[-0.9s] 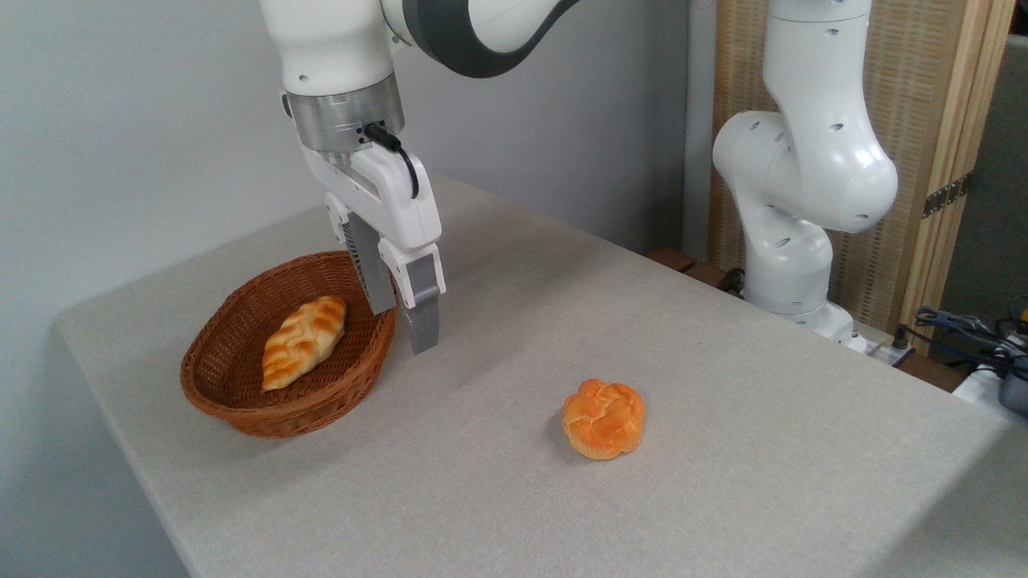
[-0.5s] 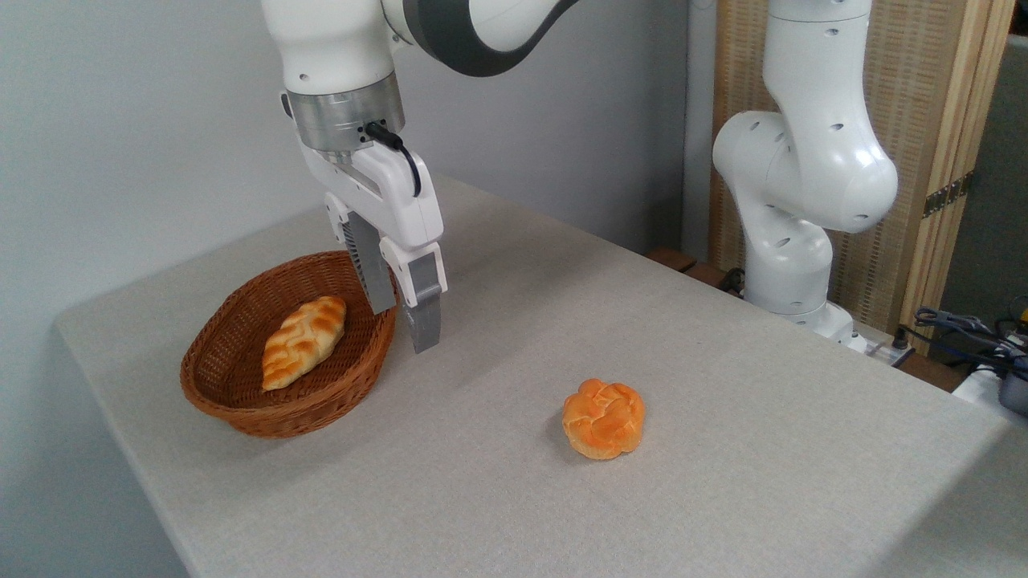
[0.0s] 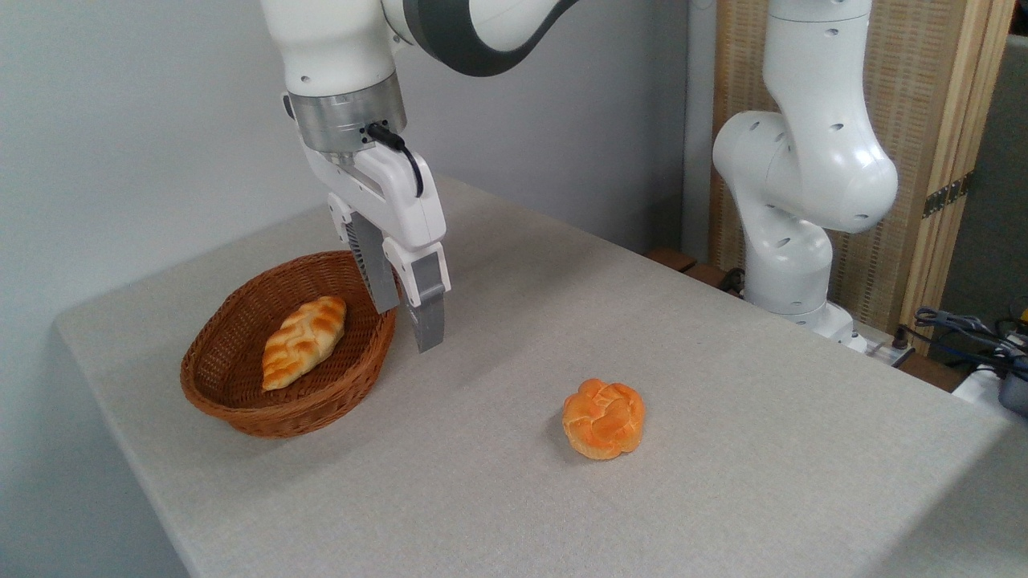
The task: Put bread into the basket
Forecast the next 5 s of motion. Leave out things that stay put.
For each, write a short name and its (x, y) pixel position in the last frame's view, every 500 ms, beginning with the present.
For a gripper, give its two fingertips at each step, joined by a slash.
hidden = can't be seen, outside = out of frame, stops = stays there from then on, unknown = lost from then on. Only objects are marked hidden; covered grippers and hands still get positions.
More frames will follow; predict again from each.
round orange bread roll: (604, 419) (604, 419) (604, 419) (604, 418) (603, 416) (601, 414) (598, 414) (469, 324) (388, 304) (326, 307) (265, 310)
robot gripper: (389, 310)/(431, 348) (432, 316)/(474, 353) (475, 322)/(517, 357) (552, 372)/(593, 406) (584, 399)/(624, 432) (583, 401)/(620, 432) (587, 408)/(611, 425) (463, 318)/(479, 331) (384, 293)/(407, 311) (324, 290)/(357, 315) (263, 287)/(307, 320)

